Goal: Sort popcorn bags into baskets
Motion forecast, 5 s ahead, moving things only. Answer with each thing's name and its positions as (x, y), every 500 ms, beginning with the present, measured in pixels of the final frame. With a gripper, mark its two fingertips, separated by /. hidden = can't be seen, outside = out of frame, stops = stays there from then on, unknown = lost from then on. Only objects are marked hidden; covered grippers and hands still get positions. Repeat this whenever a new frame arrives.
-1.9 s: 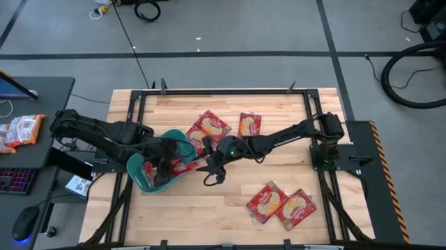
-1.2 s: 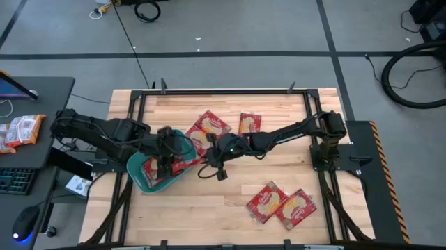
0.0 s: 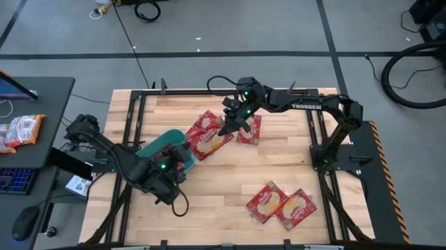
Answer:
red popcorn bag: (211, 142) (212, 145) (211, 147) (196, 152) (181, 157) (168, 161) (162, 165) (162, 168) stops
robot's left gripper: (190, 144)/(185, 146) (197, 145)/(192, 145) (196, 149)/(195, 149) (187, 155)/(186, 156) (168, 163)/(168, 165) (158, 159)/(157, 161) (149, 166)/(147, 171) (154, 165)/(155, 172) (169, 164)/(173, 170) (172, 158)/(175, 162) (166, 165)/(170, 167)
robot's right gripper: (219, 135)/(218, 135) (220, 138)/(219, 138) (220, 139)/(218, 137) (223, 131)/(219, 128) (224, 130)/(220, 127) (224, 135)/(221, 132) (223, 135)/(221, 132) (222, 139)/(220, 135) (226, 149)/(224, 144) (238, 154)/(235, 146) (246, 175)/(242, 165)

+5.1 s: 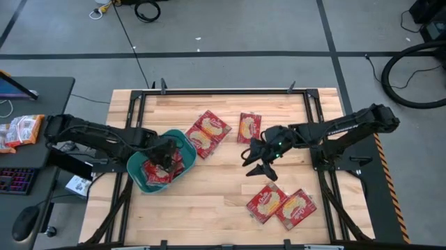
red popcorn bag: (267, 202) (267, 202) (267, 202) (267, 202) (267, 202) (267, 202) (267, 202) (266, 201) (265, 197) (259, 190) (248, 180)
robot's left gripper: (165, 165)/(169, 168) (164, 163)/(164, 168) (166, 162)/(166, 166) (182, 148)/(184, 153) (200, 136)/(201, 143) (200, 136)/(202, 143) (198, 137)/(199, 144) (198, 137)/(199, 144) (197, 137)/(198, 145) (206, 153)/(205, 162) (221, 165)/(218, 178)
robot's right gripper: (246, 177)/(242, 167) (245, 181)/(242, 171) (244, 180)/(241, 170) (246, 167)/(246, 157) (259, 183)/(258, 173) (273, 208)/(271, 198) (274, 215)/(272, 205) (274, 216)/(272, 207) (272, 208)/(271, 205) (266, 196)/(266, 196) (254, 182)/(254, 182)

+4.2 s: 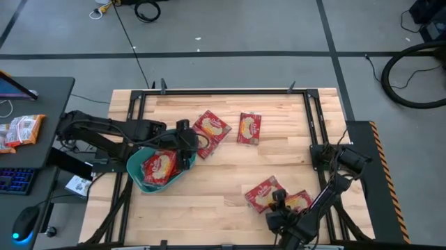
red popcorn bag: (265, 194) (254, 185) (244, 177) (238, 173) (232, 171) (227, 171) (223, 174) (211, 170) (183, 158) (168, 155) (166, 160)
robot's left gripper: (199, 144)/(199, 152) (211, 158)/(208, 170) (228, 167)/(226, 180) (223, 167)/(221, 179) (221, 167)/(219, 179) (220, 168)/(220, 180) (215, 176)/(215, 179) (203, 172)/(203, 174) (169, 165)/(169, 167) (158, 152)/(159, 153) (156, 161)/(156, 163)
robot's right gripper: (270, 204)/(270, 204) (261, 190)/(261, 190) (247, 181)/(247, 181) (243, 174)/(243, 174) (239, 171)/(239, 171) (232, 171)/(232, 171) (226, 177)/(226, 176) (238, 175)/(238, 169) (243, 174)/(243, 168) (241, 176)/(241, 169) (242, 179)/(242, 173)

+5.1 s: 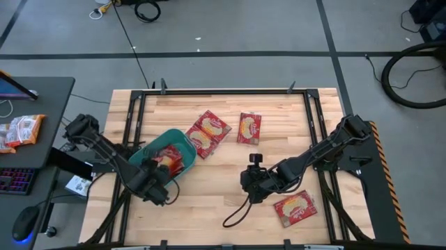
red popcorn bag: (165, 161) (162, 161) (161, 161) (161, 161) (160, 162) (159, 163) (157, 166) stops
robot's left gripper: (153, 164)/(152, 169) (148, 169)/(147, 180) (164, 167)/(167, 175) (166, 167)/(168, 174) (163, 171)/(164, 178) (178, 166)/(179, 173) (181, 158)/(182, 164) (178, 152)/(178, 158) (177, 151)/(178, 157) (177, 151)/(178, 157) (184, 153)/(185, 161)
robot's right gripper: (242, 180)/(242, 173) (241, 181)/(241, 174) (239, 182)/(239, 176) (239, 182)/(239, 175) (241, 179)/(241, 172) (245, 165)/(244, 159) (248, 152)/(248, 146) (237, 147)/(238, 140) (237, 144)/(239, 136) (241, 141)/(241, 139) (242, 147)/(242, 147)

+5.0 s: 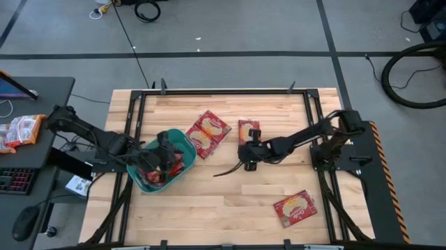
red popcorn bag: (249, 135) (240, 152) (231, 169) (230, 178) (231, 179) (223, 176) (204, 170) (179, 163) (163, 158) (160, 159) (158, 159)
robot's left gripper: (184, 153)/(185, 161) (201, 159)/(200, 171) (216, 166)/(215, 177) (225, 172)/(224, 183) (225, 176)/(224, 184) (220, 181)/(220, 182) (186, 180)/(186, 181) (155, 154)/(156, 155) (152, 155)/(153, 157) (153, 159)/(156, 165) (178, 161)/(182, 169)
robot's right gripper: (242, 147)/(242, 147) (241, 161)/(241, 161) (235, 172)/(235, 172) (231, 176)/(231, 176) (229, 175)/(229, 175) (232, 175)/(232, 172) (241, 167)/(241, 161) (238, 171)/(237, 164) stops

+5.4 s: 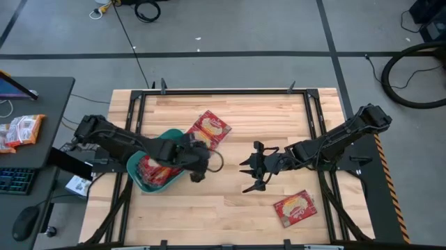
red popcorn bag: (213, 126) (213, 126) (213, 126) (213, 126) (213, 126) (222, 142) (229, 164) stops
robot's left gripper: (202, 150)/(205, 159) (213, 141)/(215, 150) (216, 131)/(219, 138) (212, 135)/(215, 142) (214, 129)/(217, 136) (222, 150)/(223, 158) (223, 159)/(223, 168) (209, 175)/(209, 185) (217, 172)/(218, 181) (213, 176)/(214, 185) (204, 176)/(204, 185)
robot's right gripper: (240, 171)/(240, 165) (241, 173)/(241, 167) (244, 176)/(245, 170) (245, 178)/(246, 172) (245, 179)/(246, 172) (245, 180)/(246, 174) (246, 182)/(246, 175) (246, 182)/(246, 175) (246, 181)/(246, 174) (237, 184)/(236, 178) (237, 173)/(235, 168)

